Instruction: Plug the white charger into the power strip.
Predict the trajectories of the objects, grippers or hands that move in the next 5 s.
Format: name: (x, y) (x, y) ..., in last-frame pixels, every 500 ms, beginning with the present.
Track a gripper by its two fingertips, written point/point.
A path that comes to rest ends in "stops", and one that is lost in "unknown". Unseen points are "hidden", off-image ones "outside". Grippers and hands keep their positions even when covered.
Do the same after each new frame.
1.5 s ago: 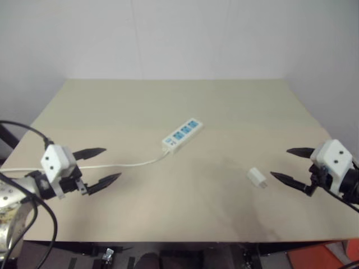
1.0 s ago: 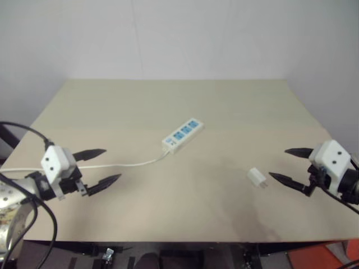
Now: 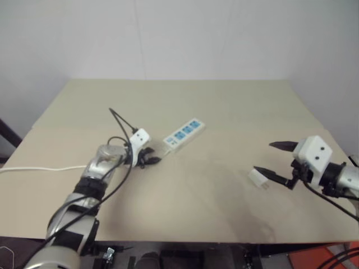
white power strip with blue sockets: (184, 135) (184, 154) (183, 172) (182, 171) (183, 174) (181, 174) (188, 175) (195, 183) (197, 187) stops
left gripper: (155, 150)/(162, 159) (149, 161)/(155, 176) (142, 171)/(149, 192) (164, 163)/(173, 183) (168, 169)/(177, 191) (165, 170)/(174, 190) (167, 171)/(176, 189) (173, 173)/(177, 195) (175, 176)/(179, 198) stops
right gripper: (269, 144)/(253, 166) (266, 144)/(251, 167) (264, 145)/(249, 167) (261, 144)/(246, 166) (260, 145)/(245, 168) (257, 146)/(242, 169) (257, 140)/(242, 163) (266, 128)/(248, 143) (263, 147)/(256, 154) (259, 170)/(250, 179) (259, 173)/(247, 183)

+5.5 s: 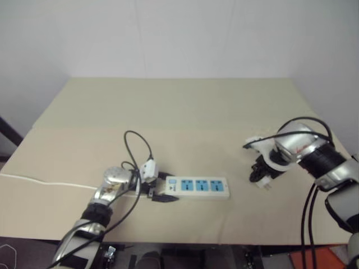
white charger: (262, 179) (245, 150) (206, 159) (187, 173) (183, 175) (183, 174) (185, 175) (188, 181) stops
left gripper: (176, 176)/(179, 199) (176, 176)/(179, 199) (174, 177)/(178, 199) (174, 177)/(178, 200) (174, 177)/(178, 200) (174, 177)/(178, 200) (175, 177)/(179, 200) (177, 182)/(181, 205) stops
right gripper: (259, 174)/(250, 181) (240, 143)/(234, 148) (202, 151)/(197, 159) (185, 165)/(179, 175) (181, 168)/(174, 178) (181, 167)/(176, 177) (182, 167)/(176, 178) (185, 174)/(179, 184) (187, 177)/(182, 188) stops

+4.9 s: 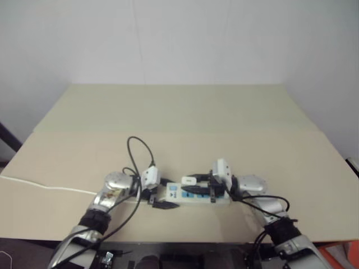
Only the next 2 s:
left gripper: (176, 183)/(180, 206) (175, 183)/(178, 206) (175, 183)/(178, 206) (176, 179)/(176, 202) (163, 165)/(164, 192)
right gripper: (186, 177)/(181, 188) (185, 176)/(179, 187) (183, 173)/(181, 197) (185, 174)/(184, 197) (210, 153)/(208, 179)

